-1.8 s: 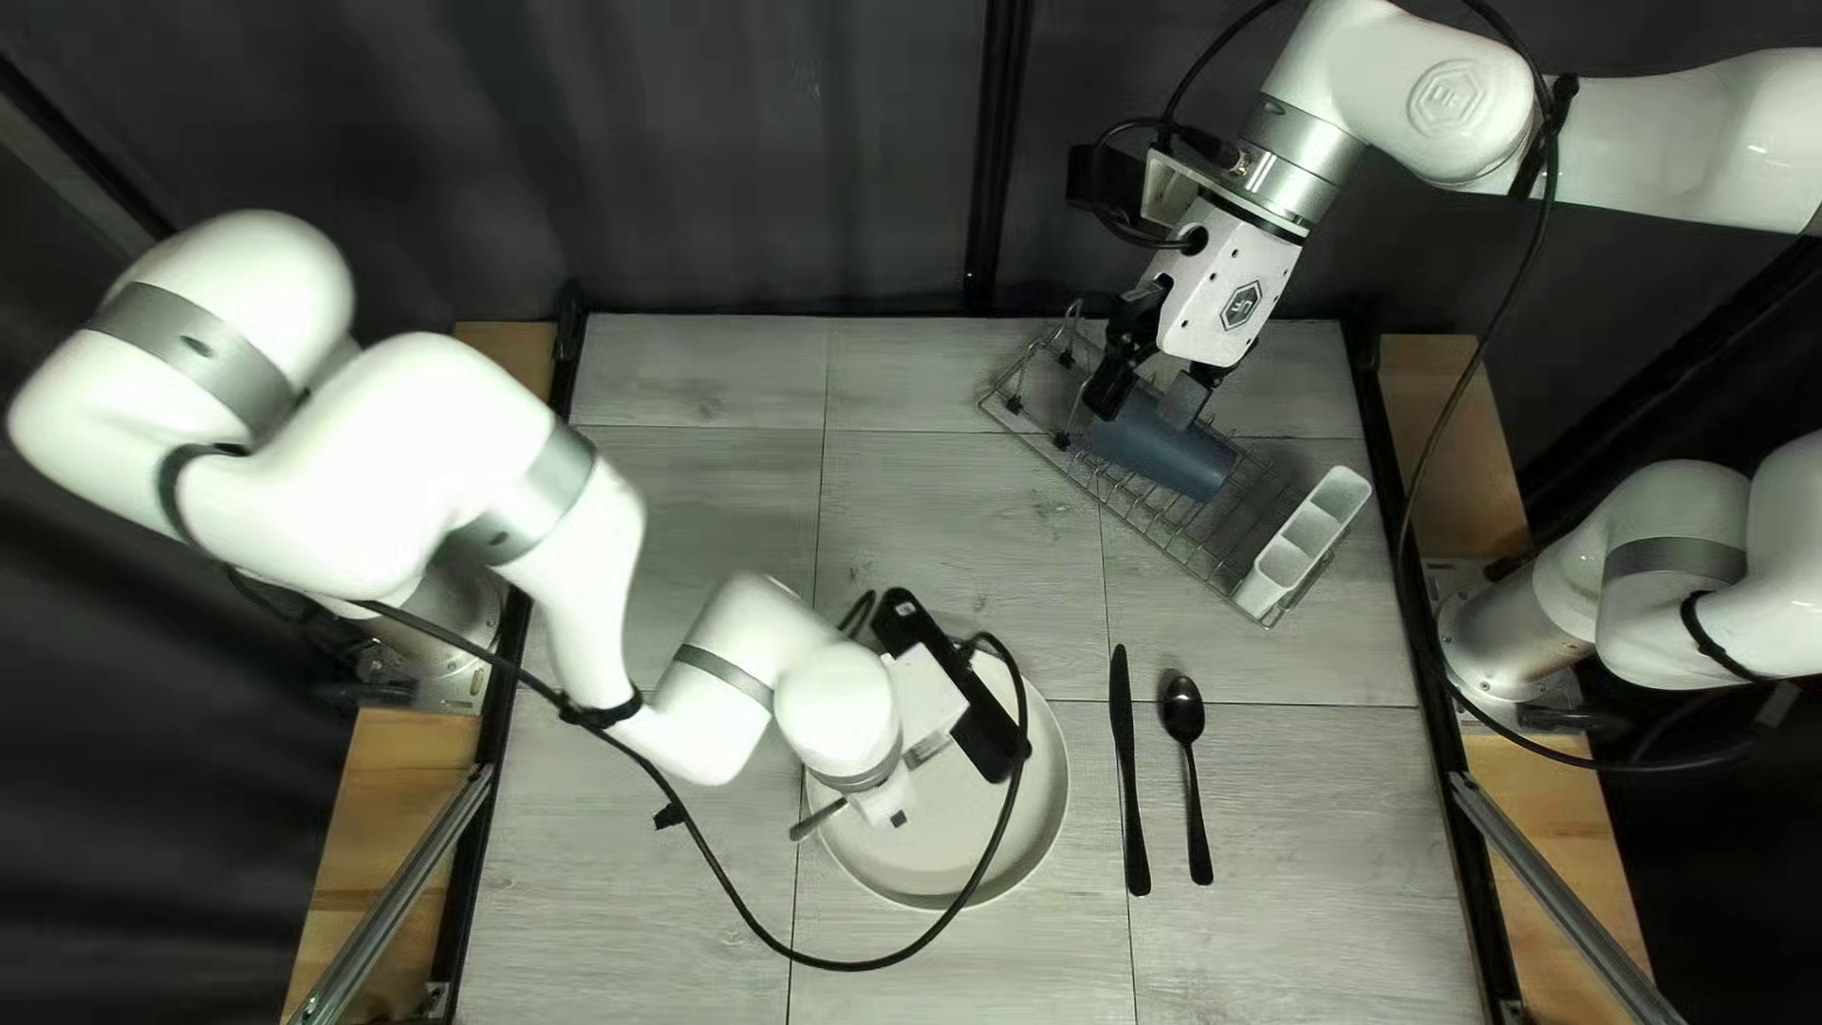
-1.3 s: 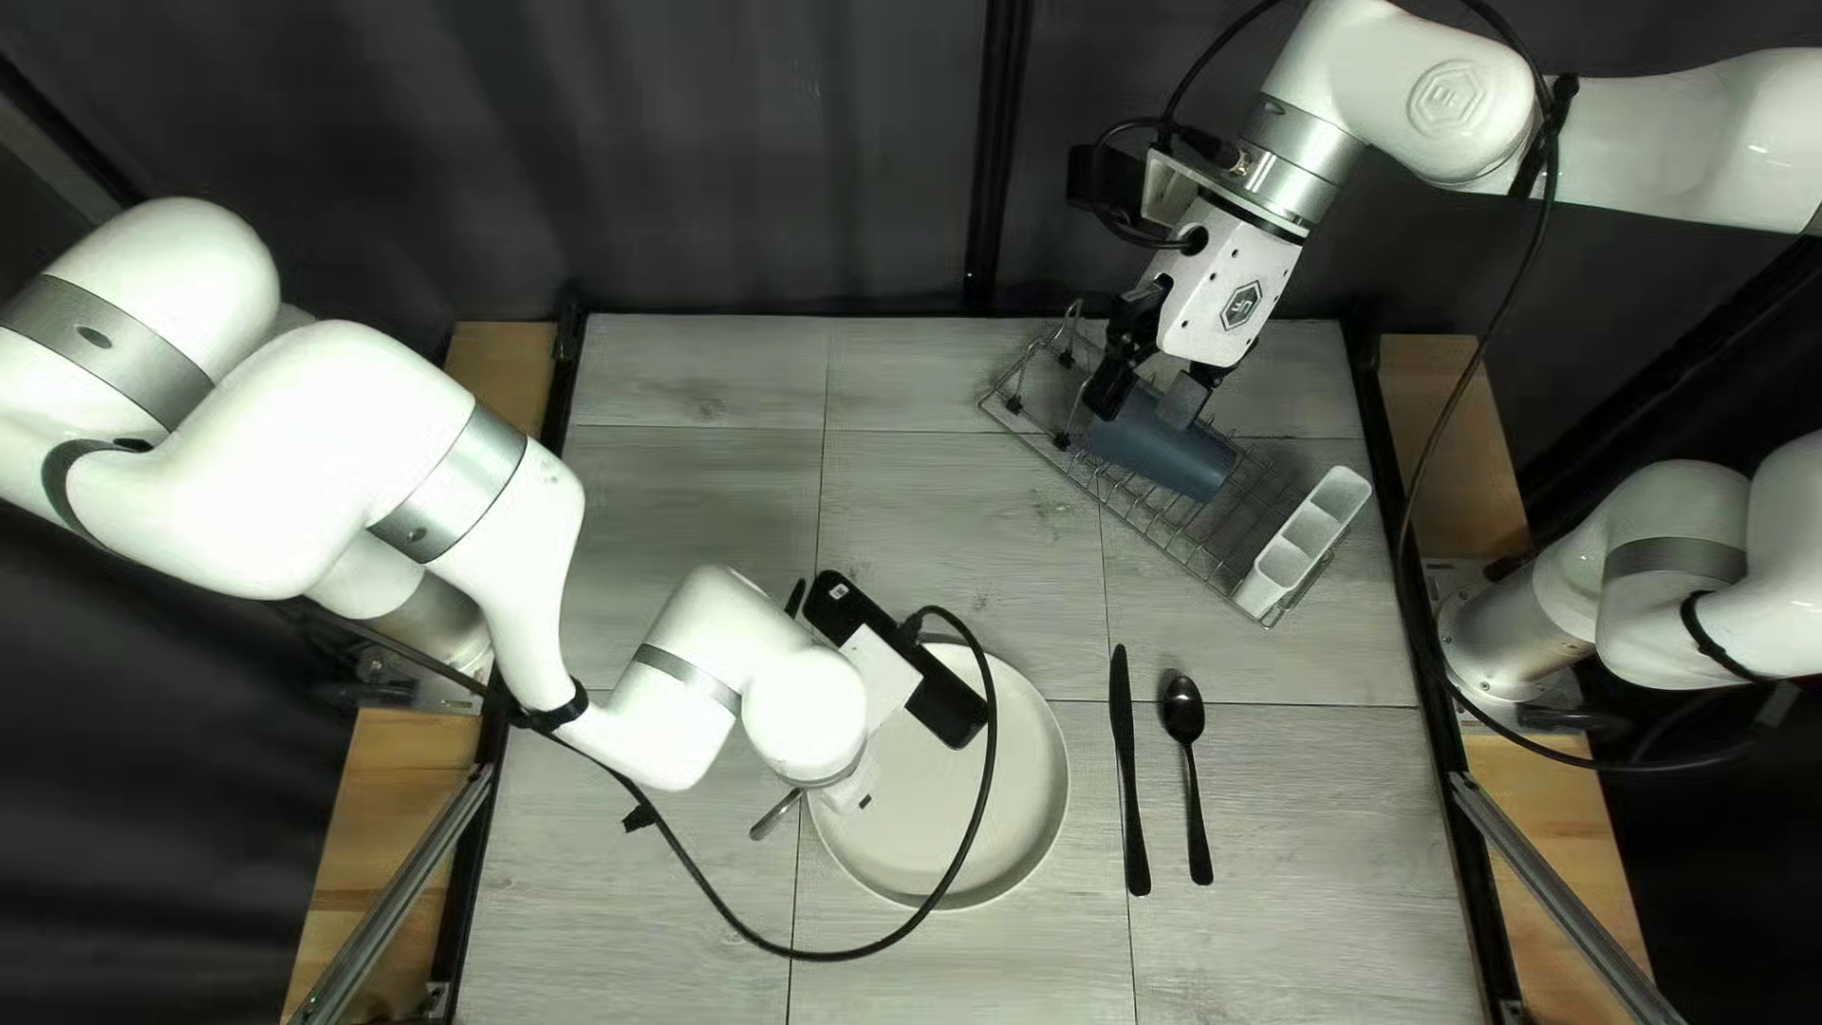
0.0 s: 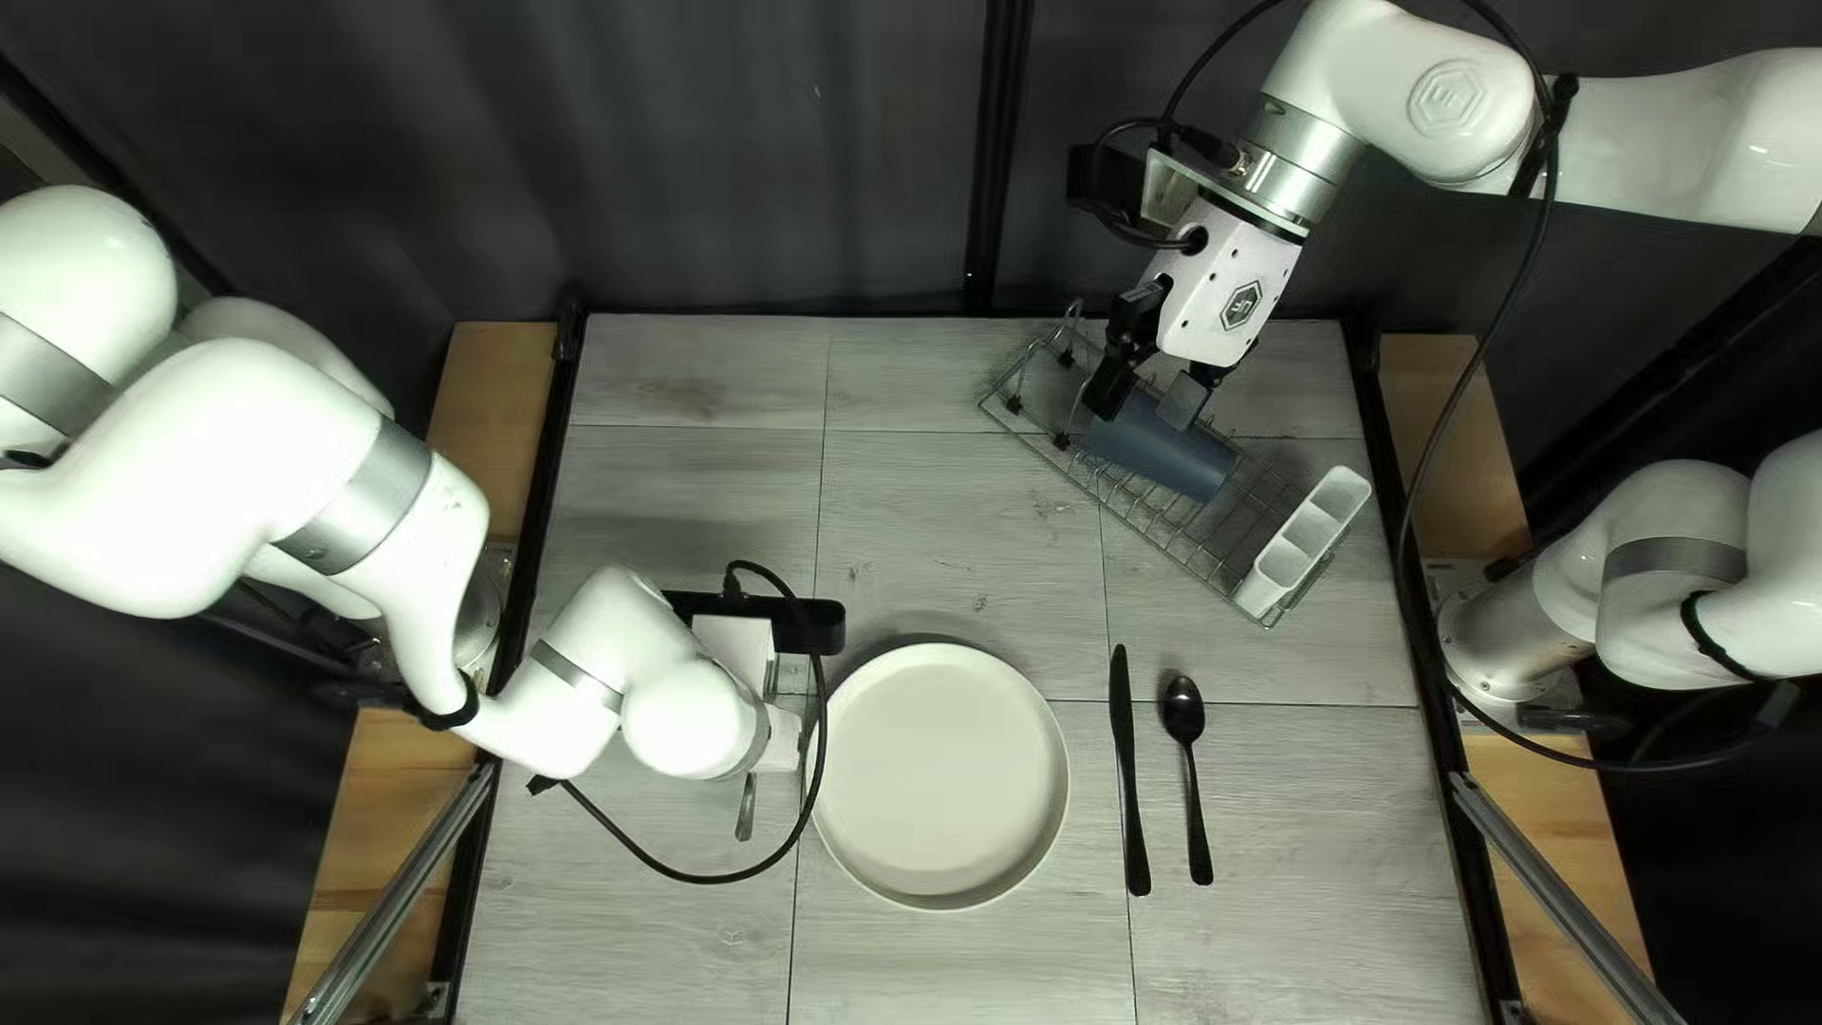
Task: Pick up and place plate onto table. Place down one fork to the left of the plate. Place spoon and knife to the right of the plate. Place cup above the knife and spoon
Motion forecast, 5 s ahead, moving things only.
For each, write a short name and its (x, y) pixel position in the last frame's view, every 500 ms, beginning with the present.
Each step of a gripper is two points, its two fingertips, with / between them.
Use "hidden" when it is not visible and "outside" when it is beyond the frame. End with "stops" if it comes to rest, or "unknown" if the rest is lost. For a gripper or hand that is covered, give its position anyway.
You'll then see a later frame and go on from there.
robot's left gripper: (752, 750)/(752, 750) (760, 747)/(760, 747) (705, 736)/(795, 744) (695, 673)/(795, 695) (684, 652)/(785, 682) (608, 536)/(681, 617) (557, 462)/(613, 556) (522, 417)/(563, 520) stops
robot's right gripper: (1104, 405)/(1173, 415) (1104, 405)/(1173, 415) (1104, 405)/(1173, 415) (1104, 405)/(1173, 415) (1104, 405)/(1173, 415) (1104, 404)/(1173, 415) (1104, 405)/(1173, 415) (1134, 396)/(1207, 390) (1187, 377)/(1268, 350) (1192, 374)/(1266, 322) (1200, 430)/(1253, 367)

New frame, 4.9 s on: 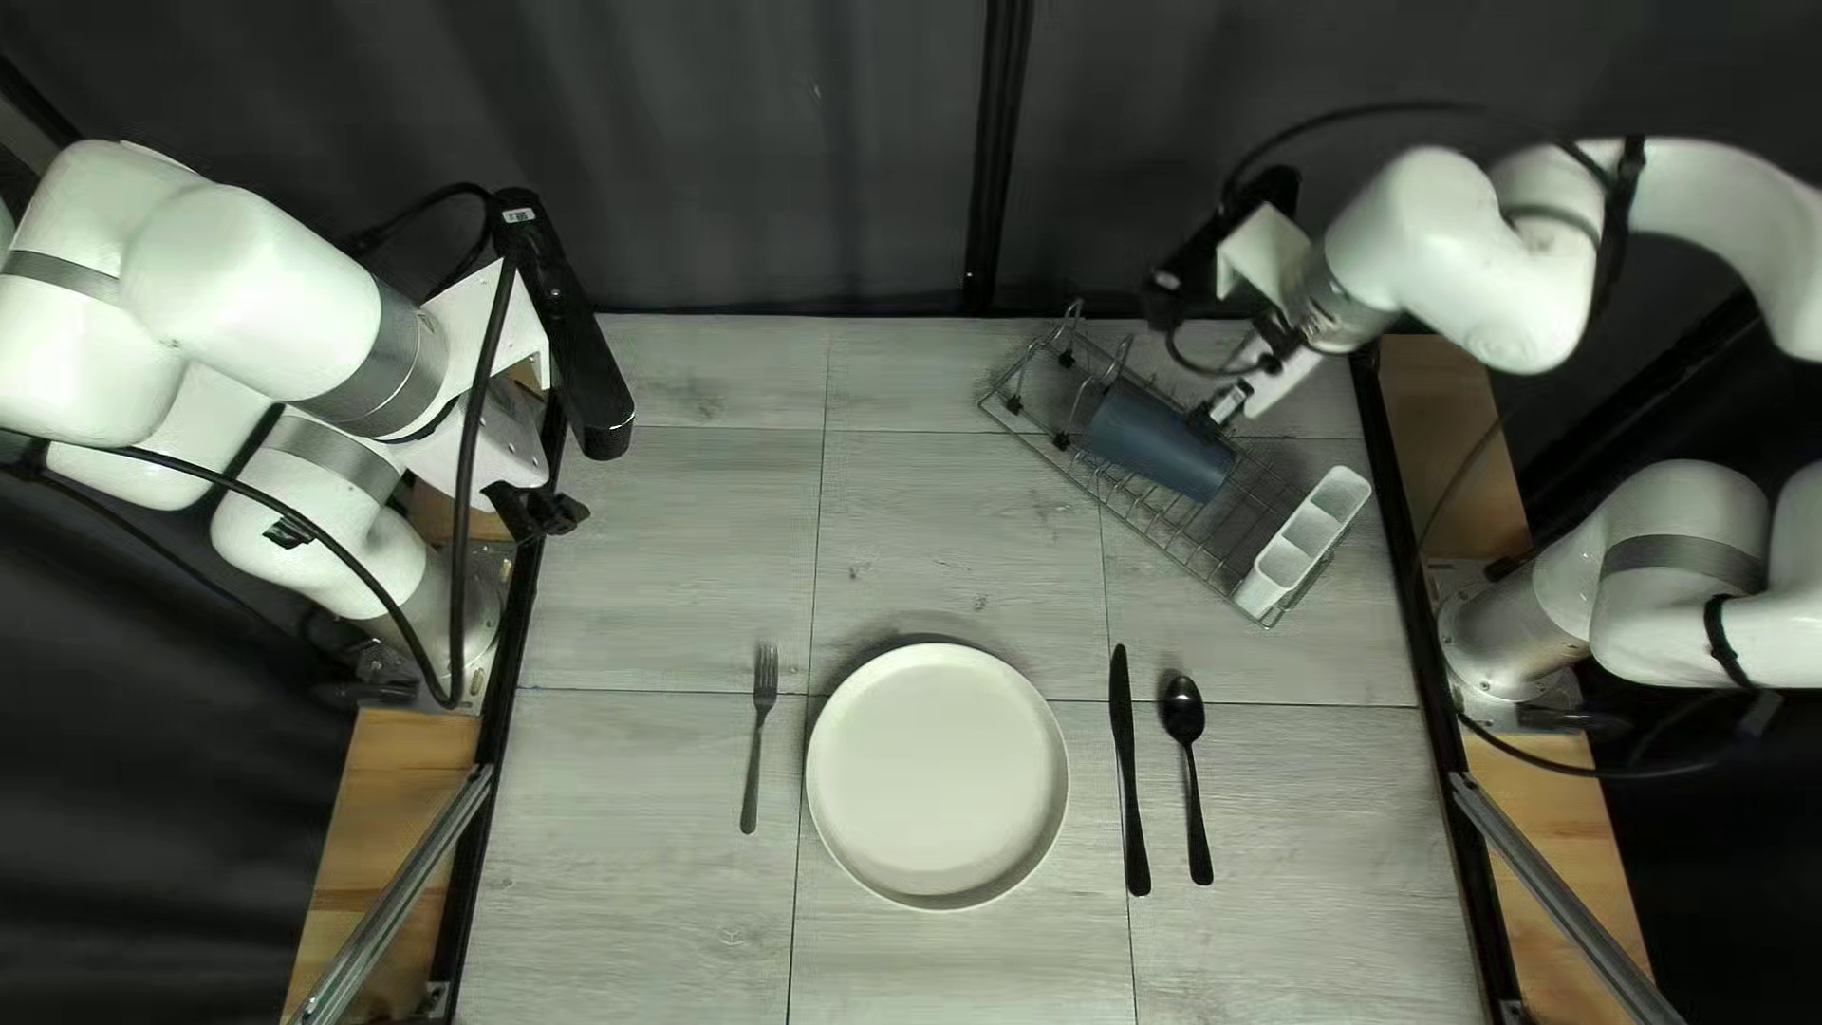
blue cup: (1156, 444) (1156, 444) (1156, 444) (1156, 444) (1155, 451) (1142, 531) (1112, 618) (1048, 717) (995, 770) stops
robot's right gripper: (1200, 424)/(1257, 362) (1175, 459)/(1216, 392) (1172, 472)/(1205, 403) (1162, 476)/(1191, 407) (1172, 447)/(1172, 447) (1180, 443)/(1180, 443) (1123, 609)/(1123, 609) (1058, 717)/(1058, 717) (987, 775)/(987, 775) (972, 812)/(1009, 722) (1042, 732)/(1084, 636)

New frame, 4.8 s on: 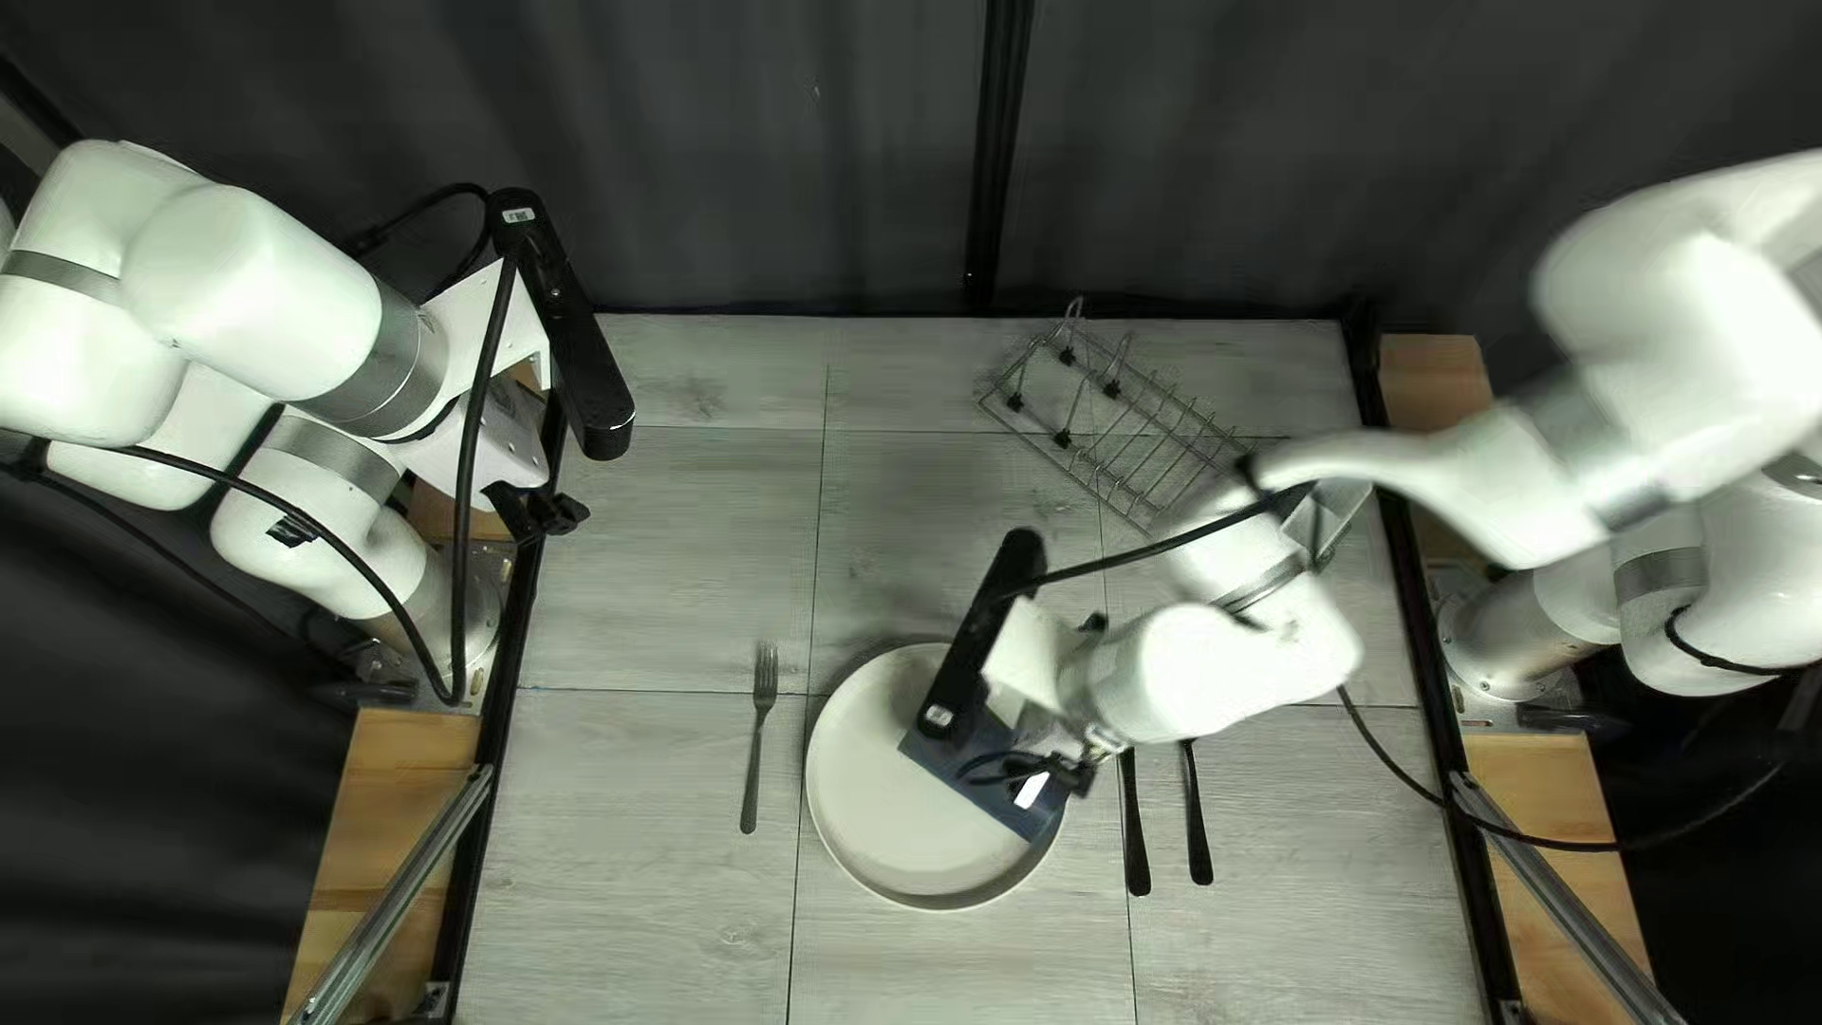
blue cup: (985, 769) (980, 766) (966, 787) (954, 805) (958, 800) (962, 794) (967, 787) (975, 776) (976, 774) (973, 761) (918, 668)
robot's left gripper: (522, 417)/(563, 520) (522, 417)/(563, 520) (522, 417)/(563, 520) (646, 490)/(682, 592) (724, 581)/(764, 672) (784, 654)/(829, 729) (814, 738)/(863, 795) (867, 726)/(918, 781) (905, 733)/(952, 784) (943, 785)/(943, 785) (893, 686)/(893, 686)
robot's right gripper: (1006, 763)/(1047, 670) (1146, 673)/(1189, 571) (1242, 622)/(1274, 516) stops

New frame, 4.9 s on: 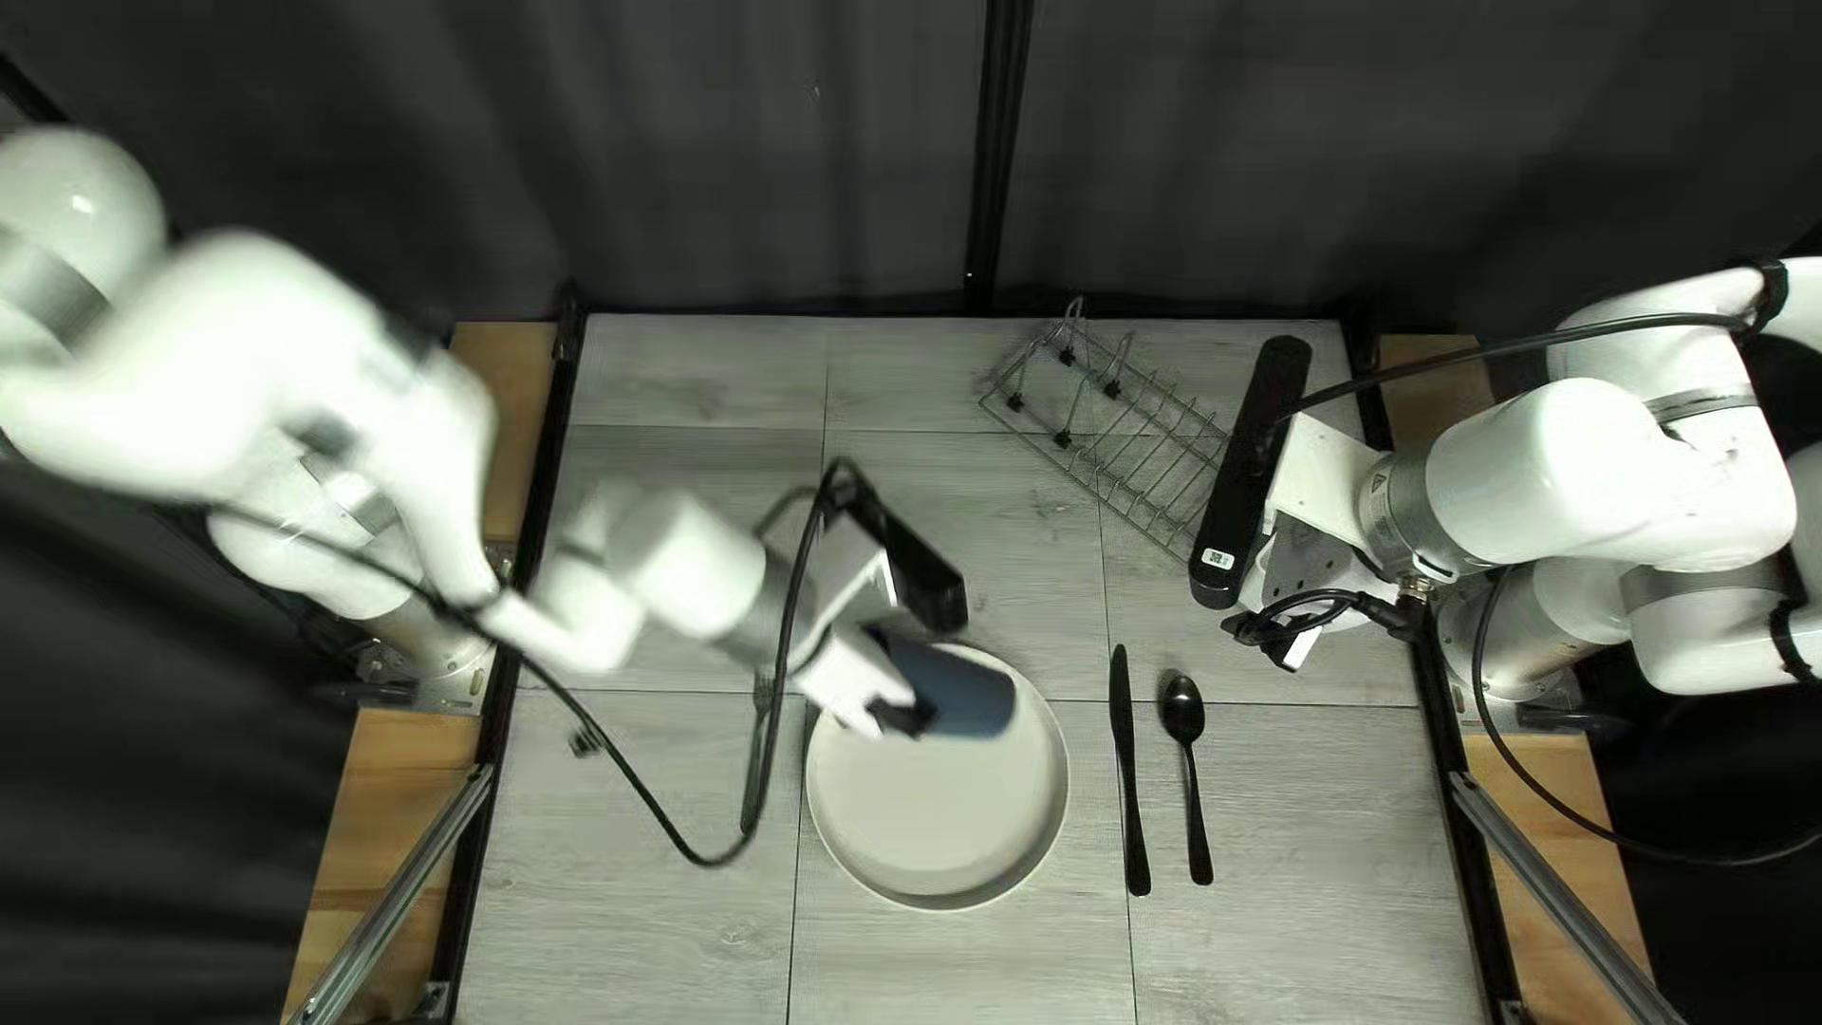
blue cup: (928, 686) (867, 573) (839, 527) (831, 528) (840, 539) stops
robot's left gripper: (913, 719)/(913, 719) (846, 561)/(846, 561) (844, 542)/(844, 542) (837, 549)/(837, 549) (850, 563)/(850, 563) (842, 540)/(861, 591) (831, 509)/(862, 590) (752, 466)/(790, 545) (645, 399)/(688, 479) (573, 318)/(619, 399) (573, 318)/(619, 399)
robot's right gripper: (1242, 622)/(1274, 516) (1242, 622)/(1274, 516) (1242, 622)/(1274, 516) (1242, 622)/(1274, 516) (1242, 622)/(1274, 516) (1242, 622)/(1274, 516) (1242, 622)/(1274, 516) (1242, 622)/(1274, 516) (1242, 622)/(1274, 516) (1242, 622)/(1274, 516) (1148, 624)/(1155, 514)

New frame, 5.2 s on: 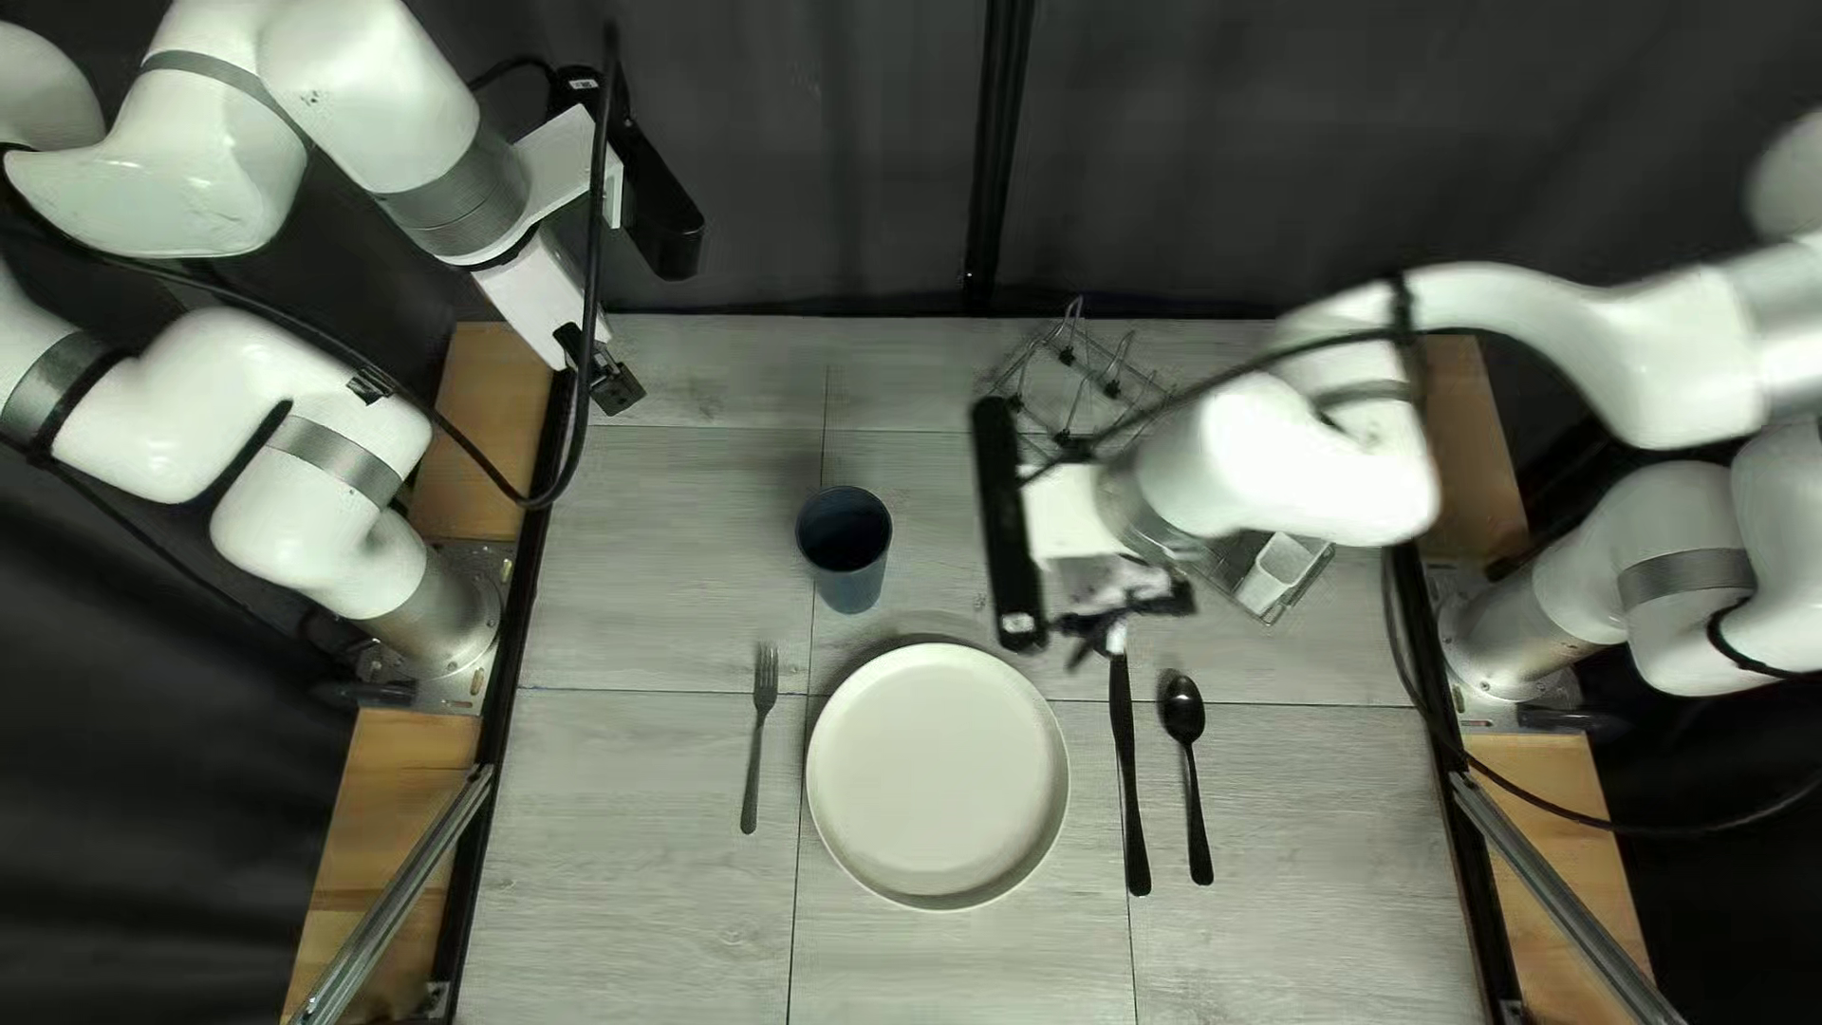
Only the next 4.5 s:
blue cup: (846, 547) (846, 547) (854, 543) (874, 533) (894, 523) (1020, 541) (1110, 561) stops
robot's right gripper: (1066, 619)/(1048, 513) (1010, 597)/(977, 502) (919, 600)/(873, 513) (869, 584)/(869, 584) (888, 558)/(888, 558) (1088, 569)/(1088, 569) (1127, 589)/(1127, 589) (1144, 632)/(1119, 537) (1160, 609)/(1139, 508) unknown

